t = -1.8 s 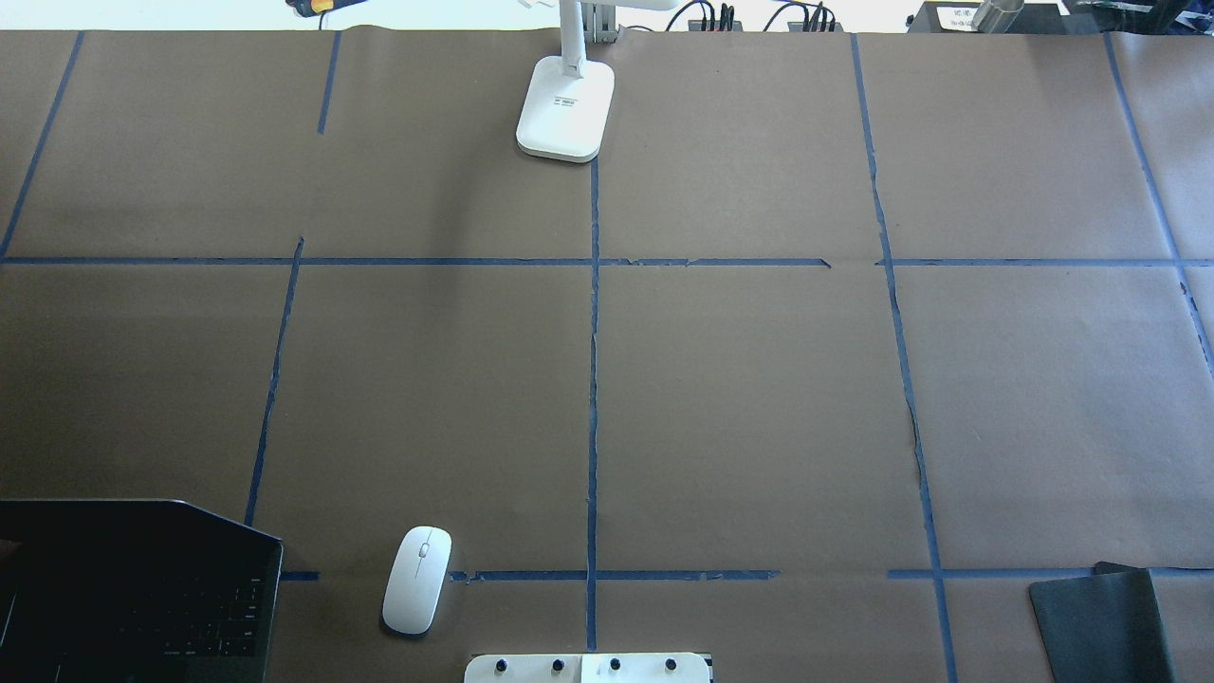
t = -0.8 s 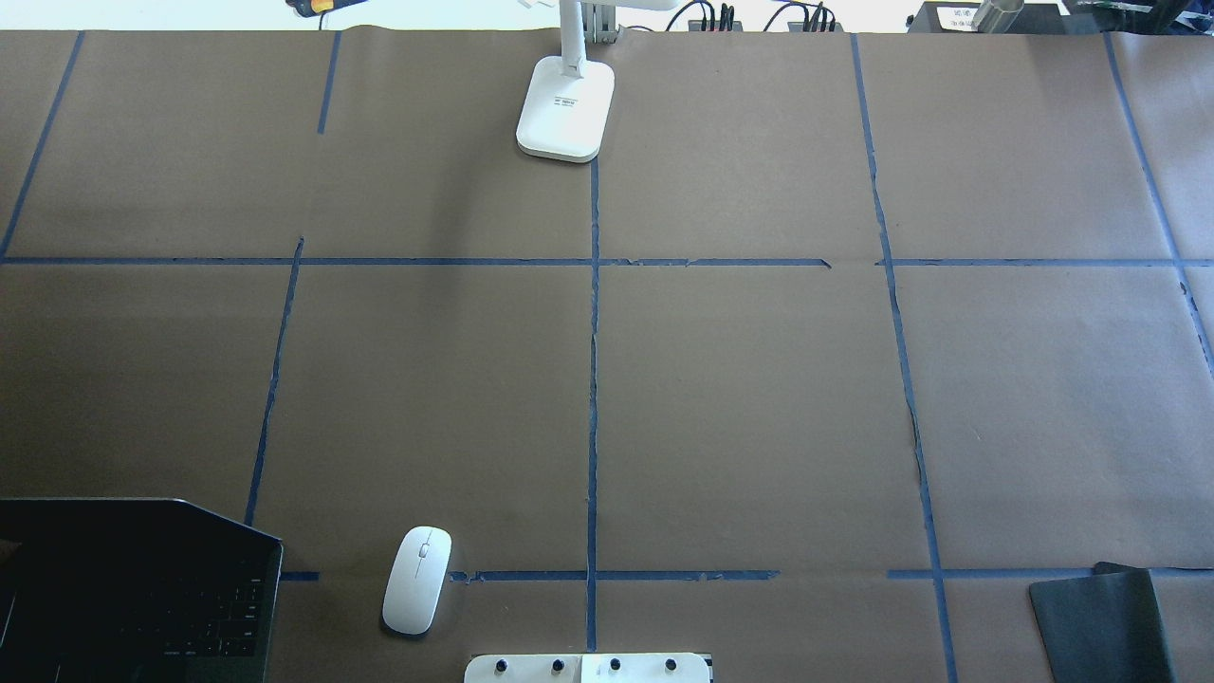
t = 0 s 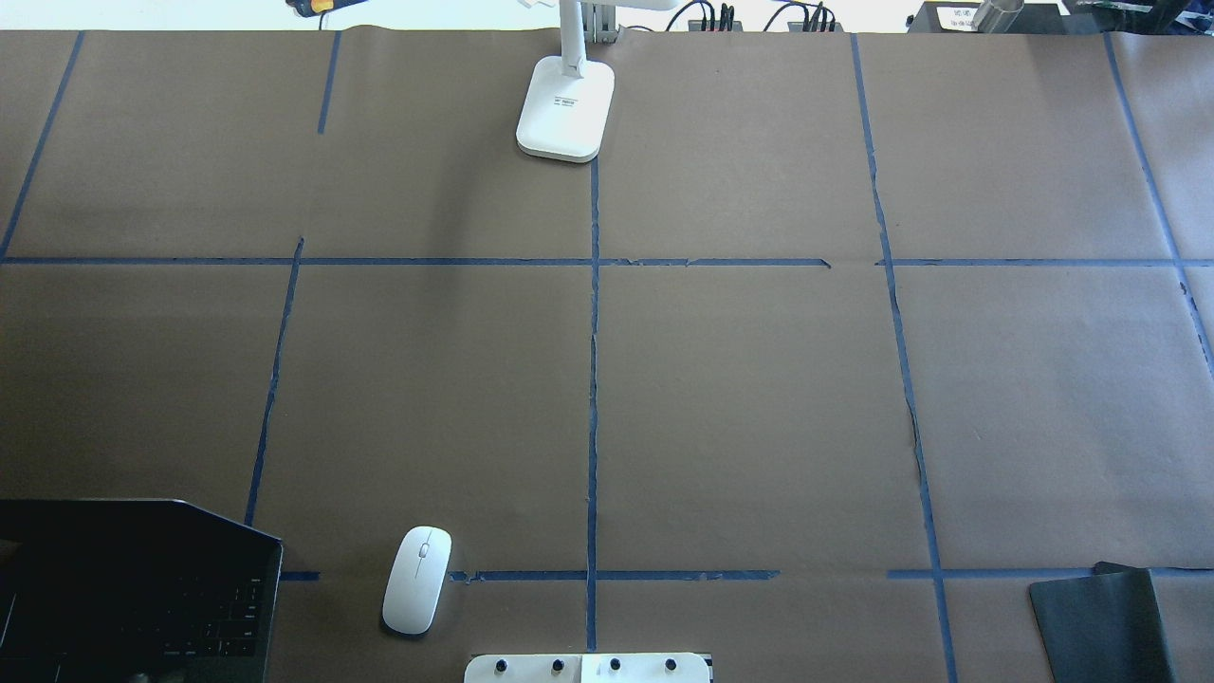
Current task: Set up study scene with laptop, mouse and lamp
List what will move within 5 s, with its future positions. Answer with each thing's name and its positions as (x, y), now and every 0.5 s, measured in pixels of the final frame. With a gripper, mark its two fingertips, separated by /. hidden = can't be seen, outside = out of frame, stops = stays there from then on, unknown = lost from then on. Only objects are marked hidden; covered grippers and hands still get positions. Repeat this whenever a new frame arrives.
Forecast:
grey laptop: (129, 607) (129, 607) (129, 607) (129, 607) (129, 607) (129, 606) (129, 602) (132, 568) (164, 495) (236, 387) (319, 268)
robot's left gripper: outside outside (10, 351)/(9, 432) (34, 405)/(15, 495) (42, 446)/(16, 537) (54, 467)/(31, 543) (56, 501)/(50, 516) (52, 466)/(50, 472) (75, 381)/(73, 387) (169, 268)/(167, 272) (289, 158)/(288, 162)

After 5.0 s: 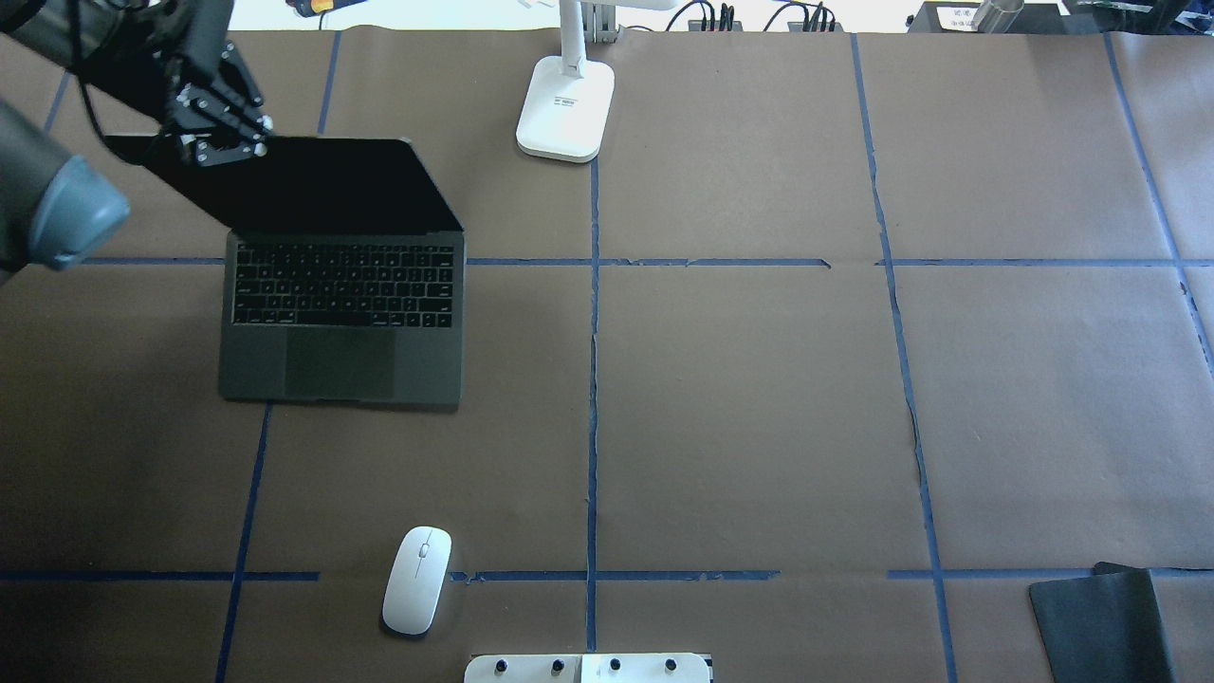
grey laptop: (319, 268) (413, 243) (451, 233) stops
robot's left gripper: (289, 158)/(288, 162) (423, 134)/(422, 138) (457, 127)/(457, 131) (457, 100)/(457, 134) (382, 59)/(385, 115) (230, 129)/(240, 182) (33, 211)/(78, 258) outside outside outside outside
robot's right gripper: outside outside outside outside outside outside outside (1196, 396)/outside (1166, 476)/outside (1162, 530)/outside (1147, 567)/(1212, 560)

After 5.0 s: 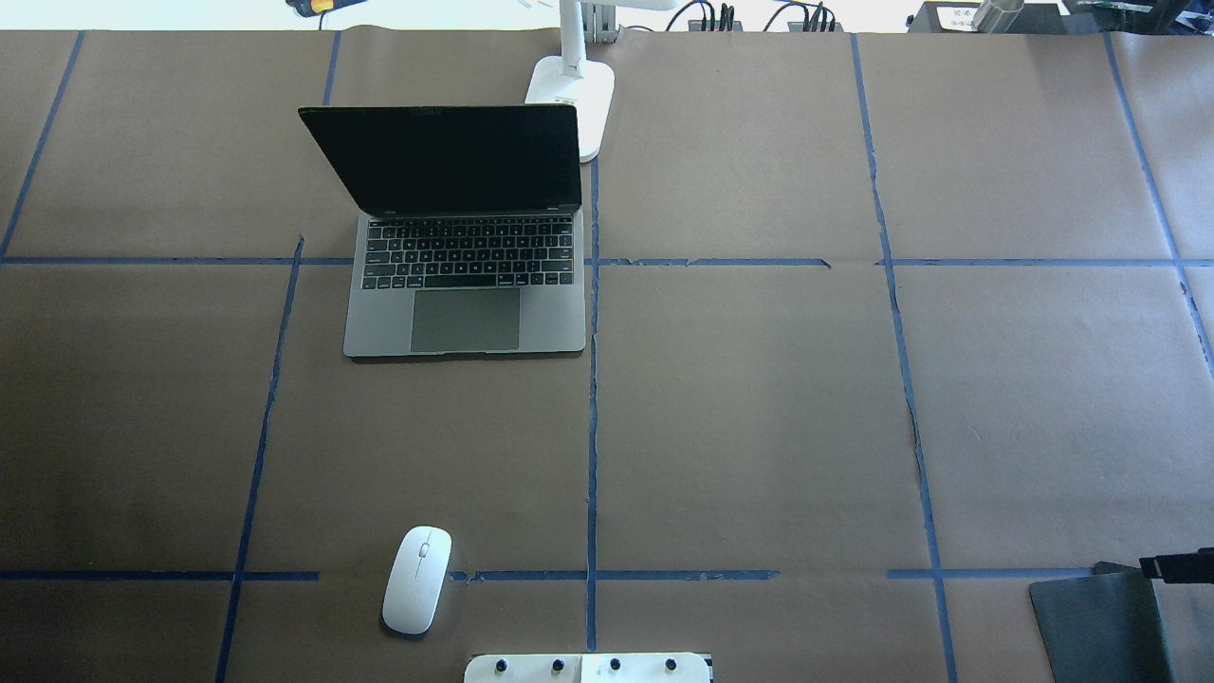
black mouse pad: (1102, 628) (1102, 628) (1102, 628) (1095, 627) (1075, 623) (1054, 620) (961, 555) (833, 458) (704, 362) (675, 311) (661, 274)
robot's right gripper: (1147, 567)/(1212, 560) (1146, 603)/(1212, 592) (1134, 619)/(1197, 606) (1140, 620)/(1166, 614) (1136, 614)/(1148, 612) (1114, 602)/(1115, 601) (1012, 533)/(1013, 533) (886, 420)/(888, 420) (747, 325)/(749, 325) (701, 265)/(702, 266) (702, 242)/(703, 242)

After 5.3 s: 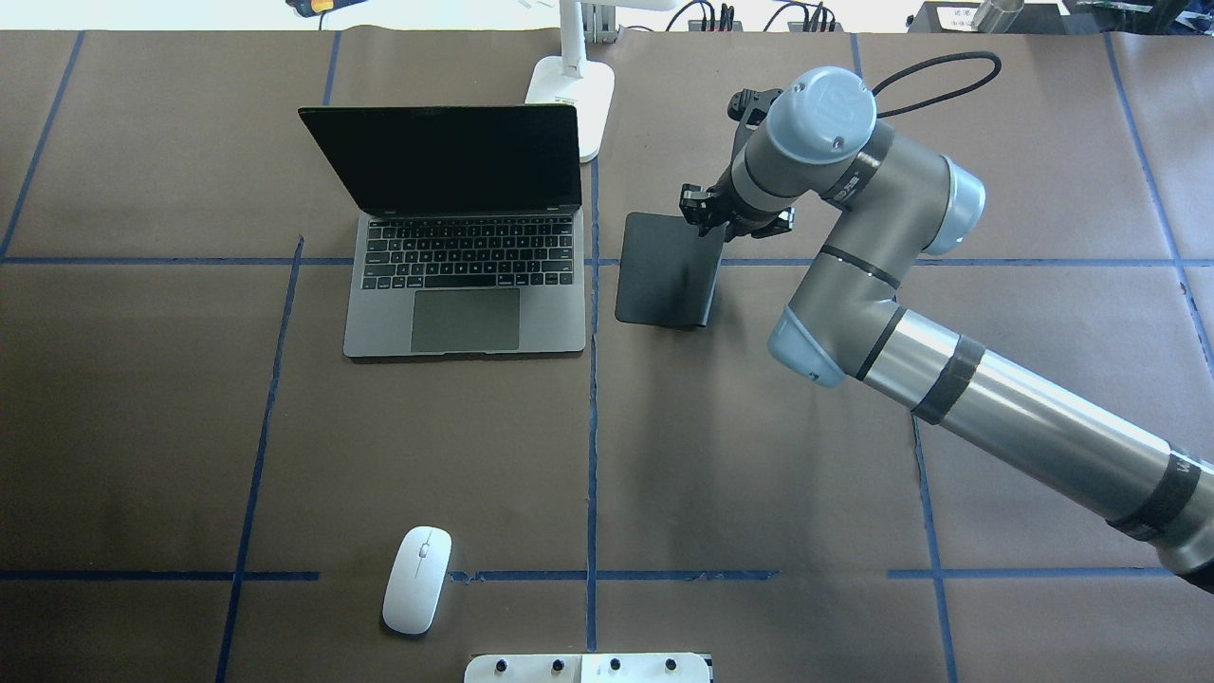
white computer mouse: (415, 579) (415, 579) (415, 579) (415, 579) (415, 579) (415, 579) (415, 579) (415, 579) (415, 579) (417, 576) (431, 548)
robot's left gripper: outside outside/(14, 322) (66, 345)/(136, 363) (199, 399)/(270, 415) (294, 461)/(363, 484) (341, 532)/(410, 561) (362, 581)/(436, 599) (374, 599)/(449, 612) (381, 596)/(455, 614) (387, 590)/(450, 607) (396, 567)/(444, 579)
robot's right gripper: (706, 234)/(725, 238) (757, 222)/(819, 221) (924, 230)/(996, 210) (1180, 274)/outside outside outside outside outside stops

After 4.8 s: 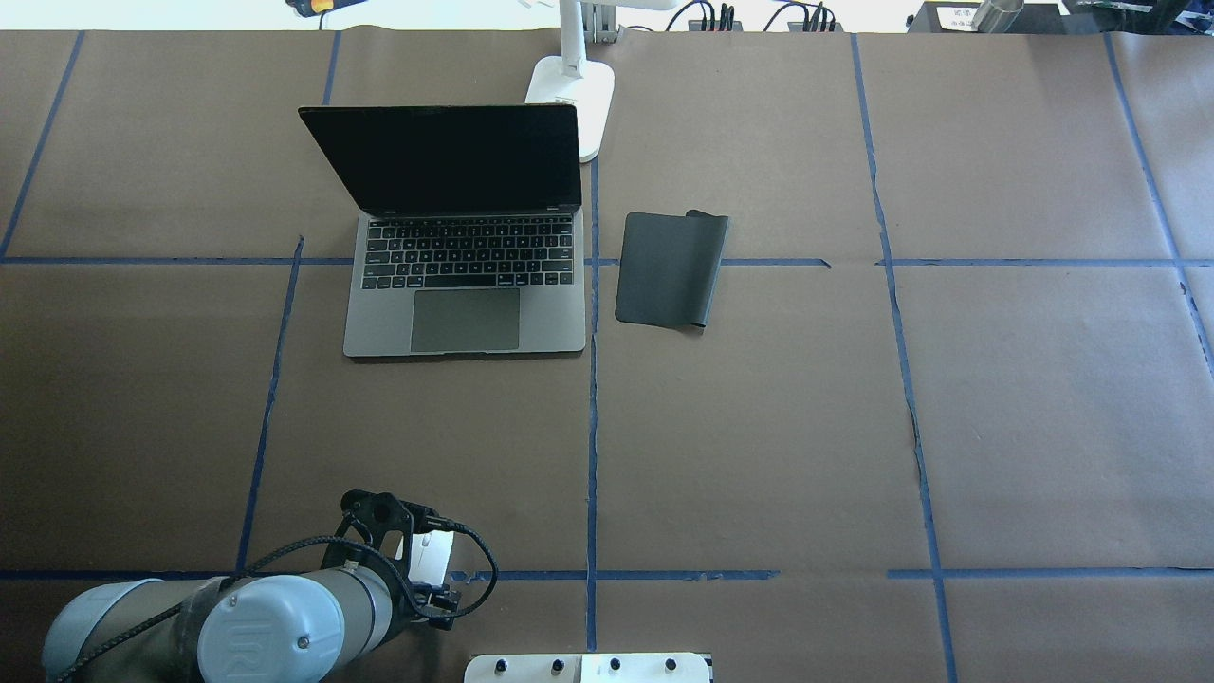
white computer mouse: (421, 571) (450, 503) (531, 410) (607, 339) (663, 296) (699, 269) stops
robot's left gripper: (394, 580)/(442, 593) (423, 517)/(472, 527) (503, 428)/(551, 432) (596, 338)/(643, 339) (661, 286)/(706, 286) (675, 276)/(725, 276) (661, 260)/(730, 259) (577, 296)/(649, 295) (401, 331)/(477, 345) (126, 289)/(198, 320) outside

